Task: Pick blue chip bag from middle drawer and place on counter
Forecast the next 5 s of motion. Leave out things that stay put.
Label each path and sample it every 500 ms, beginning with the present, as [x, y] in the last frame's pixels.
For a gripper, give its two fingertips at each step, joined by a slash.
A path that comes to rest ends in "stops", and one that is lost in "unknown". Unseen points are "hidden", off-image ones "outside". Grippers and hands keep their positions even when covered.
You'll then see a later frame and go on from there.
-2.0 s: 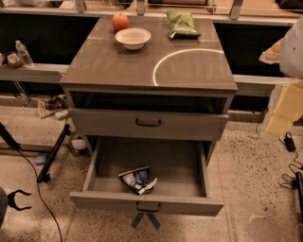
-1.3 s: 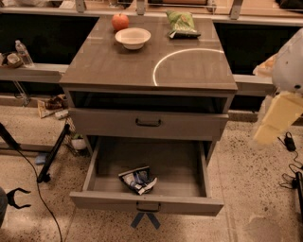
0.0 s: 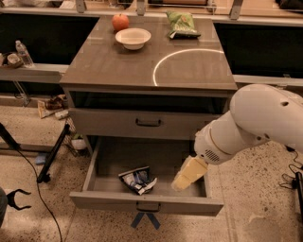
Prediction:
blue chip bag: [138, 180] [138, 180] [138, 180] [138, 180] [138, 180] [138, 181] [138, 181] [138, 181] [139, 181] [140, 180] [146, 172]
robot gripper with yellow fingers: [175, 188]/[196, 136] [173, 188]/[193, 136] [160, 191]/[179, 146] [143, 194]/[163, 158] [127, 190]/[146, 163] [123, 188]/[140, 164] [122, 190]/[138, 166] [125, 189]/[137, 168] [129, 186]/[138, 170] [133, 183]/[139, 172] [142, 175]/[148, 163]

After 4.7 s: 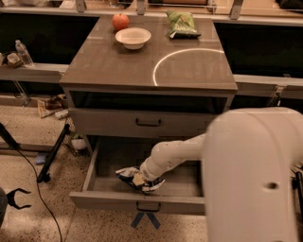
blue chip bag: [140, 180] [150, 168] [159, 157] [167, 141] [175, 125] [184, 108] [187, 87] [183, 70] [174, 52] [170, 38] [162, 52]
robot gripper with yellow fingers: [134, 182]/[140, 172] [145, 172]/[153, 159] [156, 162]/[166, 146] [165, 146]/[175, 130] [174, 131]/[184, 115] [182, 114]/[193, 98] [185, 95]/[196, 76] [181, 76]/[191, 57] [172, 58]/[182, 41] [167, 43]/[178, 27] [160, 47]/[182, 17]

